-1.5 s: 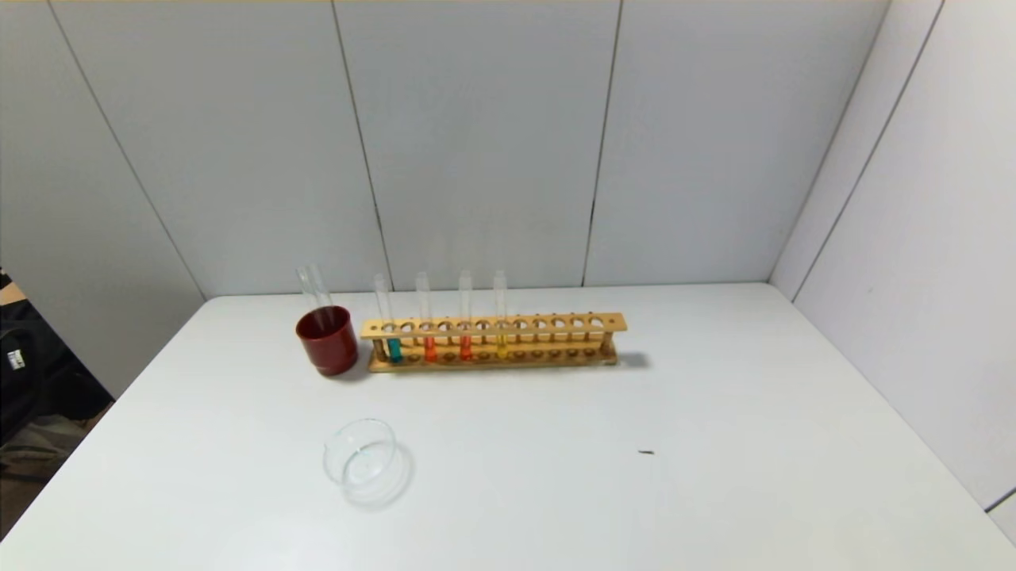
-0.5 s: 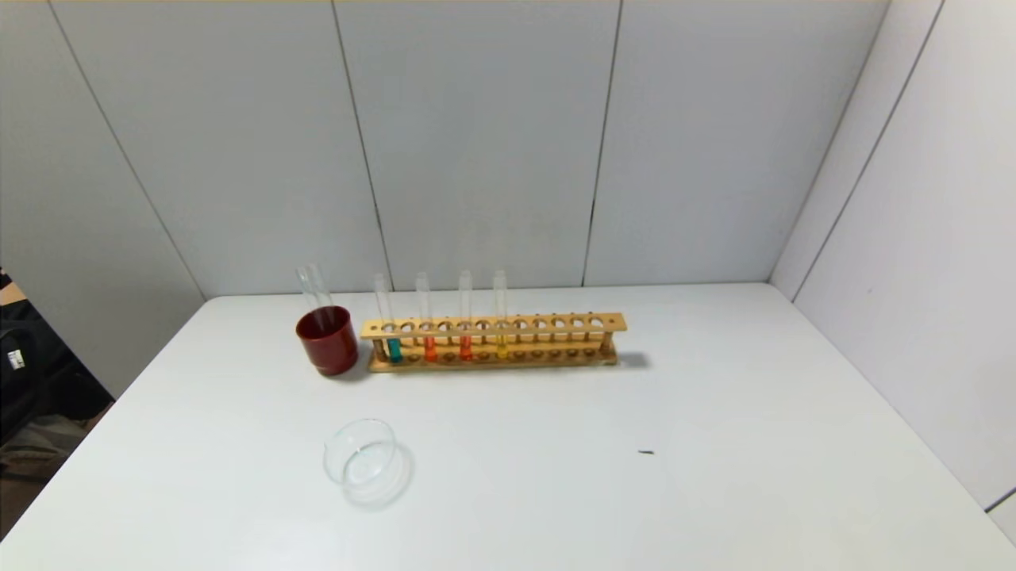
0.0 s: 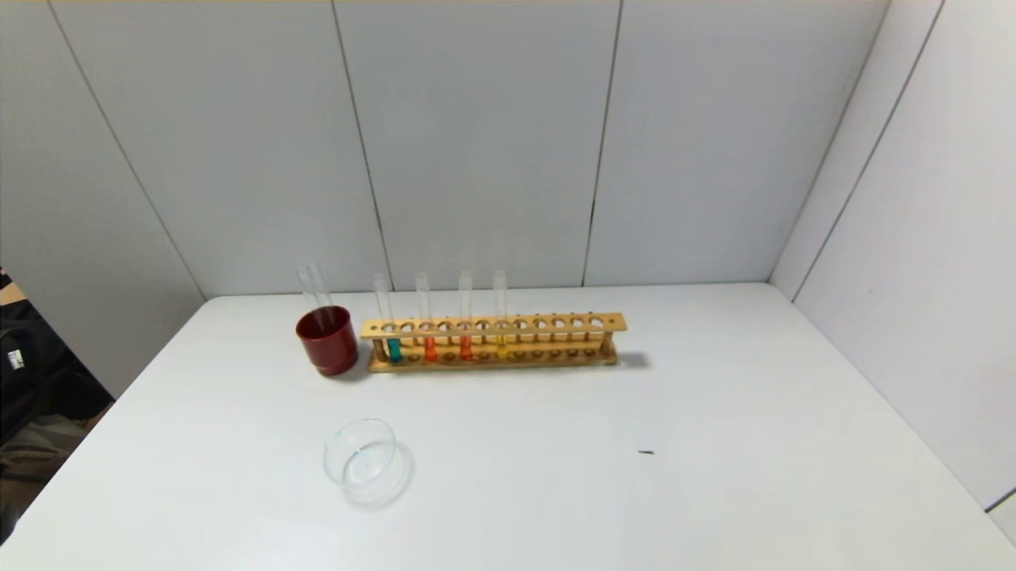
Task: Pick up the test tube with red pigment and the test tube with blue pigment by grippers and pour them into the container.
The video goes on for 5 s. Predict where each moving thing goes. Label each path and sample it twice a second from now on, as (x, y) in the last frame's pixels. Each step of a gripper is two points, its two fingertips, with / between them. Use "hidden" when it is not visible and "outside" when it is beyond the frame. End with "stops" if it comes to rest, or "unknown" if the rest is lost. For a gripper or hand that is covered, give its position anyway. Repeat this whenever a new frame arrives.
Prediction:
test tube with blue pigment: (387, 317) (387, 317) (387, 317) (387, 317) (387, 317) (387, 317) (387, 317) (389, 317) (382, 284) (321, 262) (239, 310)
robot's left gripper: outside (73, 283)/(168, 303) (210, 282)/(282, 293) (279, 287)/(339, 296) (327, 284)/(380, 292) (349, 284)/(398, 292) (373, 282)/(405, 288) (386, 283)/(394, 285) (376, 246)/(385, 248) (321, 215)/(331, 218) (245, 268)/(255, 276)

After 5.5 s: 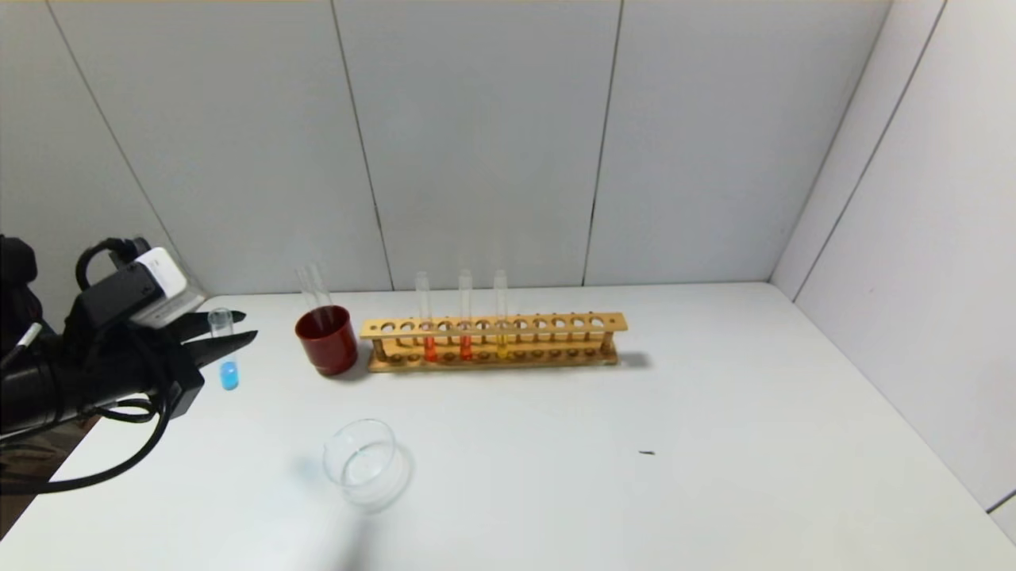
test tube with blue pigment: (225, 349) hidden hidden (248, 387) (271, 393) (286, 396) (289, 400) (296, 400) (305, 400) (318, 401) (329, 399)
robot's left gripper: (239, 310)/(248, 321) (246, 375)/(251, 389) (264, 382)/(266, 397) (277, 388)/(276, 402) (291, 389)/(288, 403) (309, 383)/(305, 396) (317, 400)/(311, 413) (322, 407)/(315, 418) (325, 412)/(317, 423) (338, 405)/(330, 415) (345, 404)/(336, 413)

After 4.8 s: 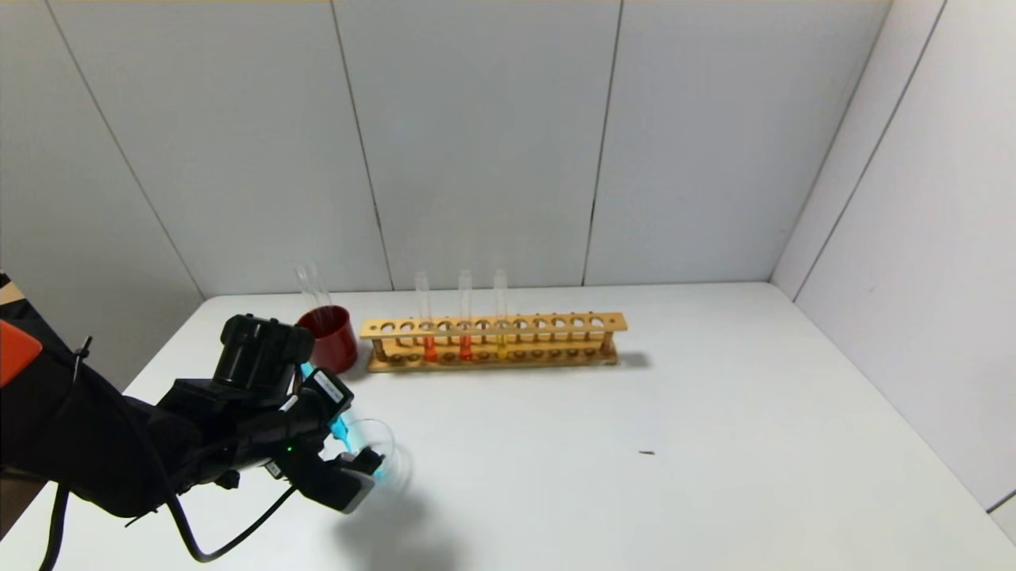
test tube with blue pigment: (329, 403) (330, 393) (331, 383) (332, 374) (329, 363) (326, 352) (308, 333) (267, 298) (227, 263) (249, 212) (276, 235)
robot's left gripper: (343, 403)/(335, 412) (344, 397)/(336, 407) (349, 393)/(341, 402) (352, 387)/(343, 395) (350, 382)/(340, 389) (347, 373)/(336, 379) (344, 368)/(334, 375) (308, 309)/(305, 322) (226, 210)/(237, 223) (252, 162)/(265, 167) (277, 198)/(288, 202)

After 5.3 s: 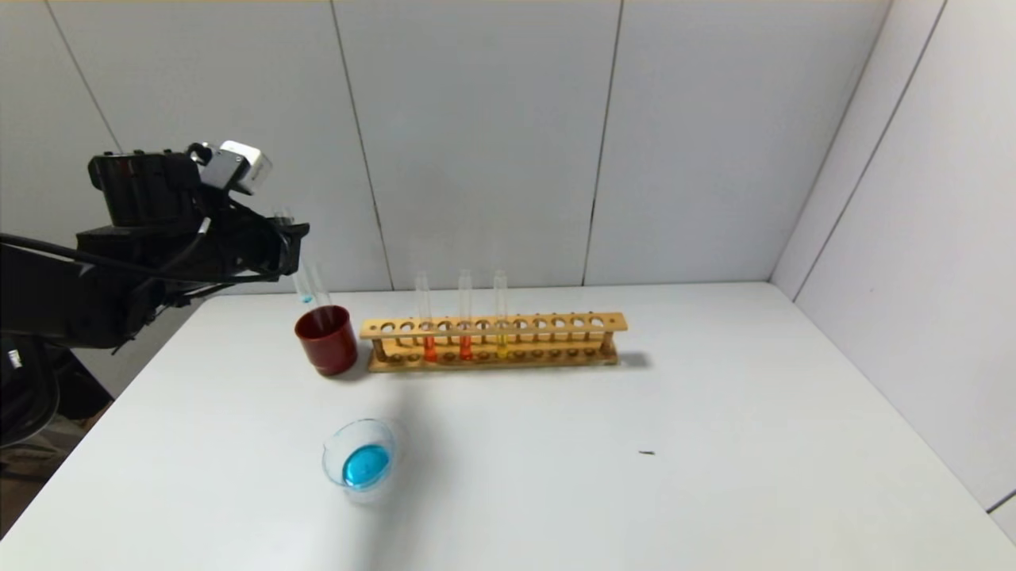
test tube with blue pigment: (294, 255) (306, 292) (314, 311) (316, 324) (317, 332) stops
robot's left gripper: (292, 219)/(303, 222) (305, 259)/(315, 262) (314, 272)/(324, 274) (304, 273)/(337, 283) (287, 249)/(347, 265) (262, 221)/(332, 244) (216, 300)/(291, 329) (254, 307)/(326, 330) (345, 280)/(406, 294) (381, 275)/(438, 283) (393, 276)/(446, 283)

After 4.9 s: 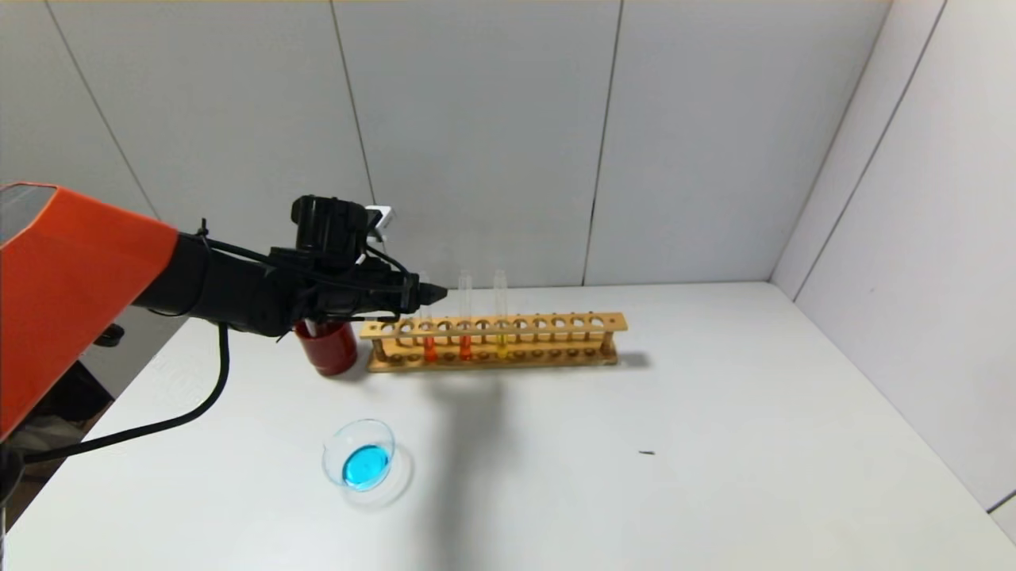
test tube with red pigment: (427, 317) (427, 317) (428, 317) (427, 299) (419, 268) (373, 265) (291, 347) (280, 343) (274, 345) (282, 360) (288, 373)
robot's left gripper: (389, 277)/(445, 284) (411, 281)/(441, 285) (430, 281)/(439, 283) (431, 263)/(440, 264) (421, 214)/(431, 215) (381, 209)/(391, 212) (307, 312)/(316, 321) (299, 339)/(306, 351) (297, 360)/(301, 374) (292, 377)/(293, 392) (314, 368)/(315, 382)

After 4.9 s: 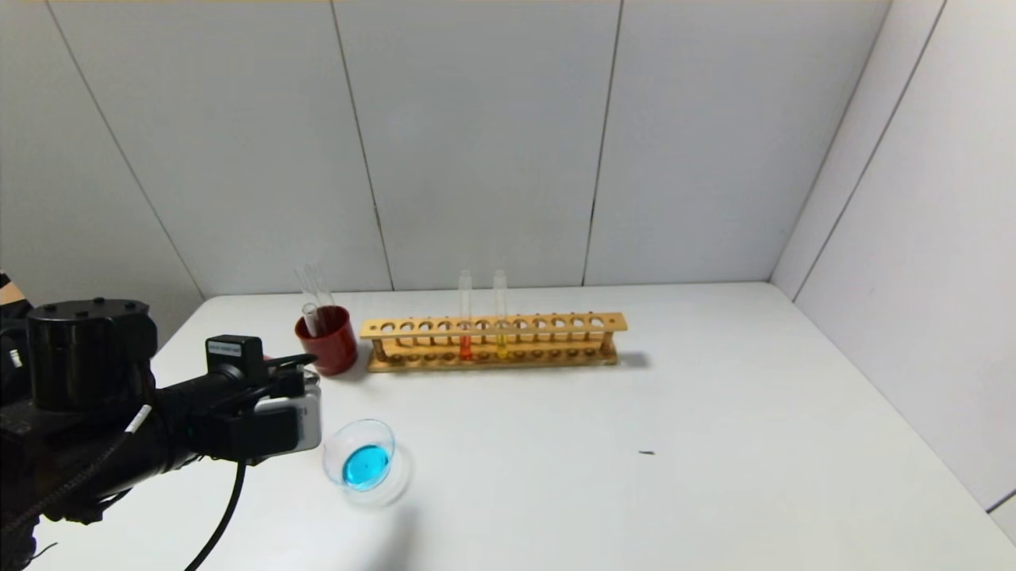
test tube with red pigment: (287, 371) (289, 377) (305, 363) (298, 361) (286, 363) (301, 358) (312, 354) (311, 354) (310, 347) (310, 343) (310, 330)
robot's left gripper: (309, 360)/(311, 374) (320, 377)/(320, 390) (338, 357)/(337, 369) (330, 376)/(328, 388) (314, 371)/(311, 383) (331, 368)/(327, 378) (339, 370)/(335, 380) (337, 368)/(333, 378) (336, 361)/(331, 370) (336, 359)/(331, 368) (336, 351)/(330, 358)

